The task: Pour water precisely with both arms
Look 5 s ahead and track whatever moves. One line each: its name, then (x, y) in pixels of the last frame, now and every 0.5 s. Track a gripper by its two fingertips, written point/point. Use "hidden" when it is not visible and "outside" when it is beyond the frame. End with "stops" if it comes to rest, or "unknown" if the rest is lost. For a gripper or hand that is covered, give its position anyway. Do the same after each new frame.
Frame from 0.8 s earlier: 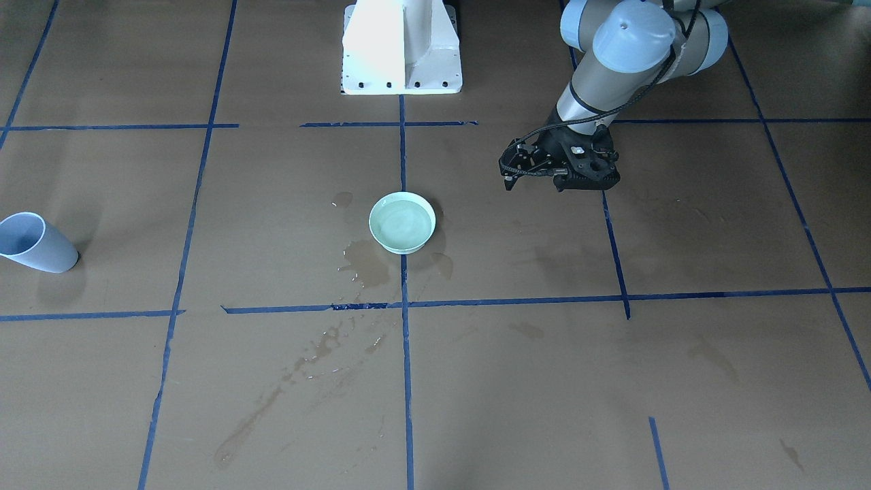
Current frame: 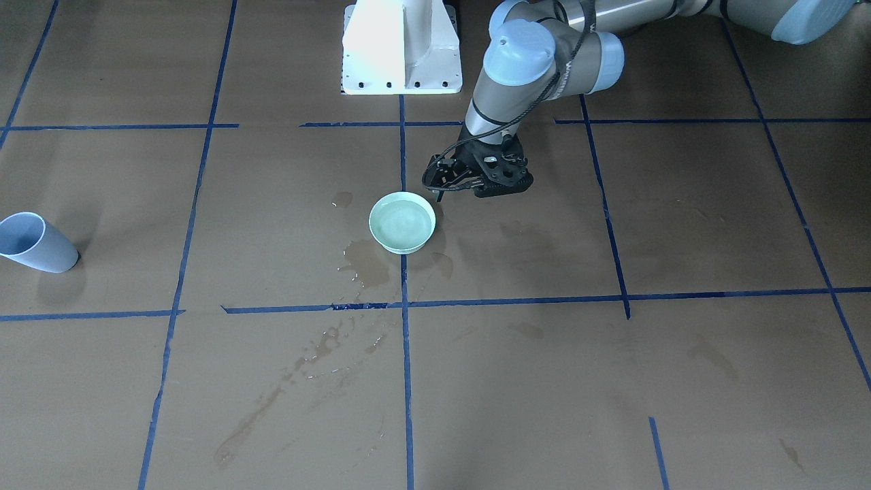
pale green bowl: (403, 223) (403, 223) (403, 223) (404, 222) (409, 217) (413, 211) (482, 204) (586, 196) (653, 195) (701, 198) (748, 201)
robot's left gripper: (481, 194)/(436, 200) (455, 201)/(411, 211) (445, 210)/(405, 221) (435, 215)/(413, 221) (426, 218)/(424, 219) (427, 213)/(426, 213) (492, 206)/(490, 206) (603, 204)/(601, 204) (709, 195)/(708, 195) (759, 190)/(758, 190) (768, 209)/(767, 208)

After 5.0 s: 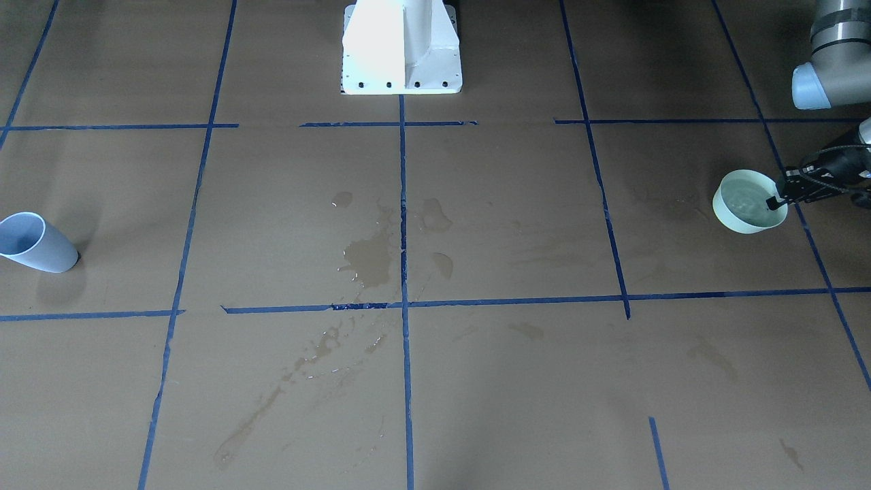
pale green bowl: (750, 201) (734, 206) (718, 210) (702, 214) stops
robot's left gripper: (768, 209)/(767, 209) (758, 218)/(757, 218) (735, 219)/(733, 219) (722, 220)/(721, 219) (730, 223)/(711, 219) (769, 224)/(731, 216) (840, 223)/(796, 213) outside/(849, 195) outside outside outside

